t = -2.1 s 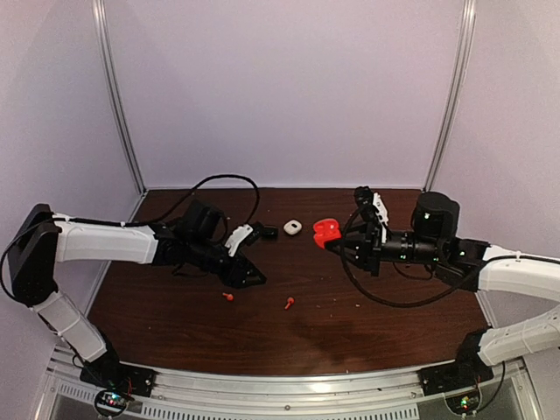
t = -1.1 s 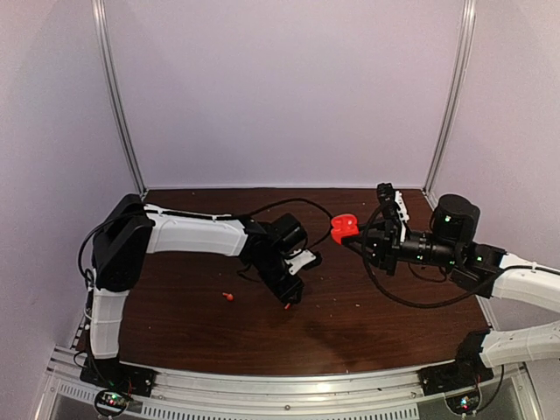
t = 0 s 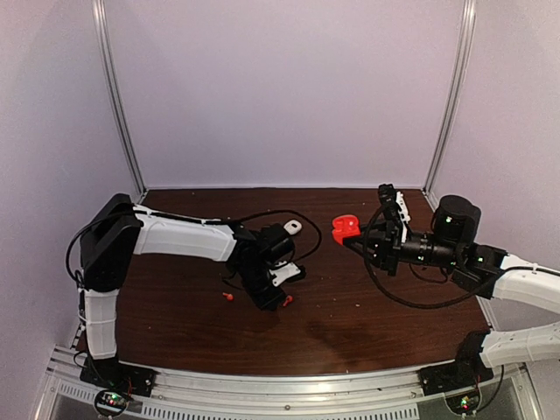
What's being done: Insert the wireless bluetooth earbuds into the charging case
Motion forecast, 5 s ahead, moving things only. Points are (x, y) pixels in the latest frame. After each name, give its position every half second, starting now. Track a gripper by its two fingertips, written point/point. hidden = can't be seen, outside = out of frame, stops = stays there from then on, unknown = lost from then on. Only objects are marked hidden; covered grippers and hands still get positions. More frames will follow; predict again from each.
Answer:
red charging case: (346, 229) (347, 229) (352, 228) (352, 229) (352, 229) (346, 228) (333, 226) (319, 223) (308, 224) stops
red earbud: (288, 300) (288, 300) (287, 300) (286, 301) (285, 300) (280, 271) (273, 215) (281, 203) (295, 210) (298, 212) (300, 216)
robot's left gripper: (273, 309)/(274, 309) (285, 286)/(293, 295) (290, 291)/(297, 299) (288, 294)/(293, 301) (289, 296)/(292, 300) (284, 272)/(287, 275) (275, 198)/(278, 203) (283, 191)/(285, 197) (298, 206)/(299, 213) (299, 207)/(301, 214) (300, 210)/(302, 217)
robot's right gripper: (344, 240)/(346, 234) (346, 240)/(348, 234) (350, 240)/(352, 234) (350, 240)/(352, 234) (350, 241)/(352, 235) (346, 240)/(348, 234) (332, 238)/(334, 233) (319, 236)/(319, 229) (307, 235)/(307, 228) stops

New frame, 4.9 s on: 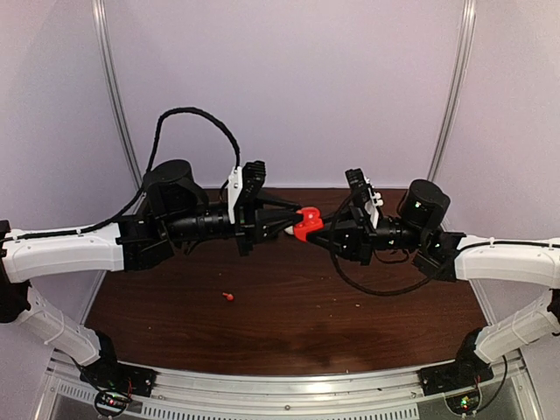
red charging case: (308, 224) (309, 227) (309, 226) (308, 226) (307, 226) (305, 227) (306, 229) (304, 232) (306, 222) (306, 214) (305, 211)
red earbud: (300, 215) (301, 218) (302, 216) (301, 216) (300, 217) (299, 215) (293, 211) (288, 217) (290, 214) (293, 211) (295, 210)
robot's left gripper: (300, 209)/(301, 216) (301, 213)/(302, 220) (301, 208)/(303, 218) (301, 209)/(303, 217) (301, 213)/(302, 220) (299, 208)/(301, 215) (295, 204)/(297, 211) (289, 214)/(290, 222) (286, 201)/(289, 208) (290, 200)/(294, 205) (291, 198)/(295, 203)
robot's right gripper: (307, 236)/(306, 229) (308, 240)/(306, 233) (309, 239)/(306, 232) (308, 239)/(306, 231) (306, 239)/(305, 232) (304, 238)/(304, 230) (305, 243)/(307, 234) (304, 245)/(308, 235) (304, 233)/(309, 224) (302, 230)/(307, 222) (300, 225)/(307, 218)

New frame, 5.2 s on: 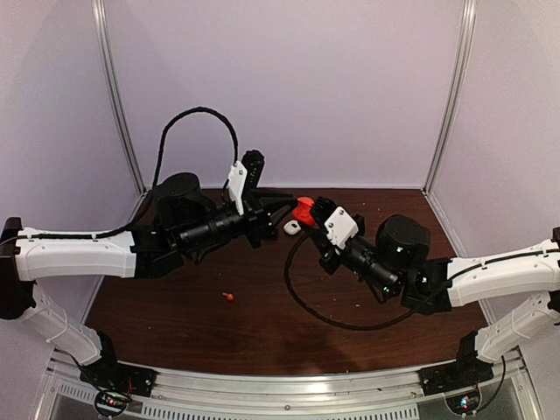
red charging case: (304, 211) (305, 212) (304, 210) (303, 207) (304, 205) (307, 210) (309, 224) (313, 233) (316, 235) stops
red earbud: (296, 209) (298, 209) (299, 207) (297, 205) (297, 205) (299, 212) (302, 227) (306, 237) (309, 239) stops
robot's left gripper: (291, 197)/(295, 201) (292, 197)/(296, 201) (294, 200)/(298, 204) (294, 201)/(298, 205) (282, 193)/(296, 211) (263, 193)/(276, 214) (241, 229)/(253, 238) (226, 280)/(240, 288) (218, 287)/(231, 302) (216, 286)/(228, 302) (221, 274)/(230, 283)
robot's right gripper: (300, 223)/(307, 216) (300, 224)/(307, 217) (298, 222)/(305, 215) (298, 219)/(305, 212) (299, 216)/(306, 209) (306, 219)/(312, 211) (307, 241)/(309, 233) (311, 247)/(313, 239) (316, 247)/(318, 240) stops

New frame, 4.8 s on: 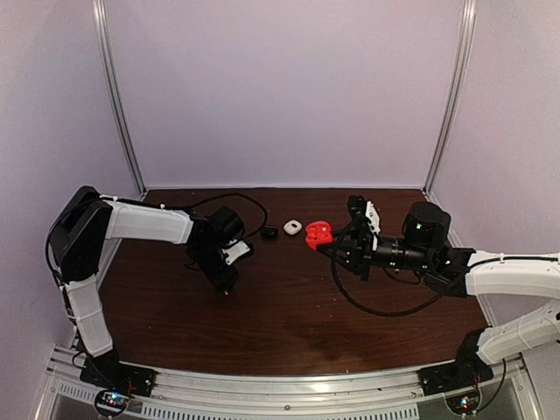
robot's left gripper: (219, 276)/(230, 288) (225, 276)/(234, 283) (221, 275)/(227, 278) (221, 280)/(228, 281) (225, 275)/(236, 277) (215, 278)/(232, 278) (223, 284)/(239, 284) (235, 282)/(247, 283) (233, 279)/(243, 282) (236, 290)/(243, 294) (235, 293)/(243, 297)

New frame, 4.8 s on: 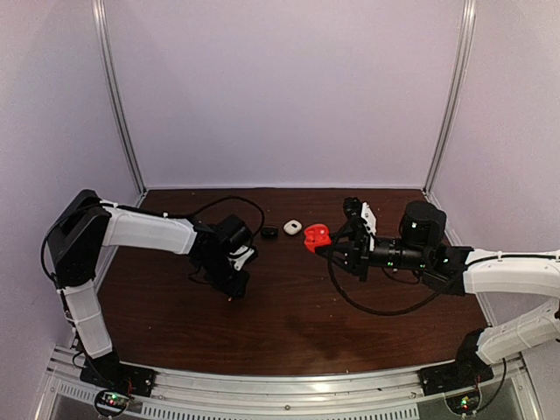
red charging case: (317, 237) (317, 237) (317, 237) (317, 237) (317, 237) (316, 237) (316, 237) (314, 227) (311, 213) (299, 198) (295, 190)
red earbud: (310, 240) (310, 240) (310, 240) (310, 240) (310, 240) (309, 240) (309, 240) (307, 229) (304, 215) (292, 199) (288, 192)
red earbud: (232, 296) (232, 297) (233, 296) (233, 296) (233, 297) (232, 296) (231, 295) hidden hidden (271, 171) (286, 177)
robot's left gripper: (235, 292)/(243, 296) (236, 293)/(242, 296) (236, 288)/(241, 291) (234, 273)/(245, 278) (232, 291)/(241, 298) (234, 292)/(241, 297) (234, 291)/(238, 295) (237, 260)/(241, 263) (242, 182)/(246, 184) (272, 170)/(275, 174) (286, 177)/(289, 181)
robot's right gripper: (316, 249)/(318, 242) (316, 249)/(318, 242) (316, 249)/(318, 243) (317, 248)/(319, 241) (317, 248)/(319, 242) (317, 248)/(319, 242) (316, 249)/(318, 242) (317, 241)/(320, 235) (307, 225)/(311, 219) (295, 208)/(302, 202) (288, 202)/(295, 197)

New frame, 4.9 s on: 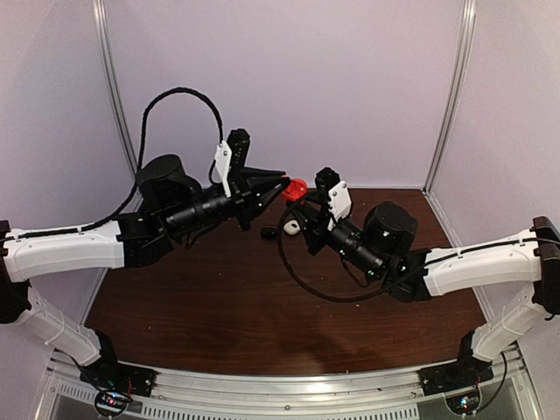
red charging case: (295, 190) (295, 190) (295, 189) (296, 186) (297, 183) (293, 189) (286, 212) (282, 236) stops
red earbud: (288, 192) hidden hidden hidden (290, 184) (286, 190) (279, 215) hidden hidden hidden hidden
red earbud: (285, 177) (290, 181) (291, 183) (291, 182) (289, 185) (285, 195) (280, 221) (278, 248) (278, 252) (279, 251) hidden
robot's left gripper: (285, 176)/(288, 180) (290, 183)/(293, 187) (289, 181)/(292, 185) (289, 183)/(292, 187) (285, 182)/(295, 194) (270, 180)/(286, 201) (265, 195)/(279, 238) (267, 204)/(275, 249) (272, 206)/(282, 249) (274, 208)/(285, 247) (277, 210)/(288, 247)
robot's right gripper: (289, 202)/(296, 197) (286, 201)/(293, 196) (284, 203)/(291, 198) (287, 198)/(294, 194) (289, 194)/(296, 190) (288, 198)/(295, 194) (282, 225)/(285, 218) (282, 254)/(282, 245) stops

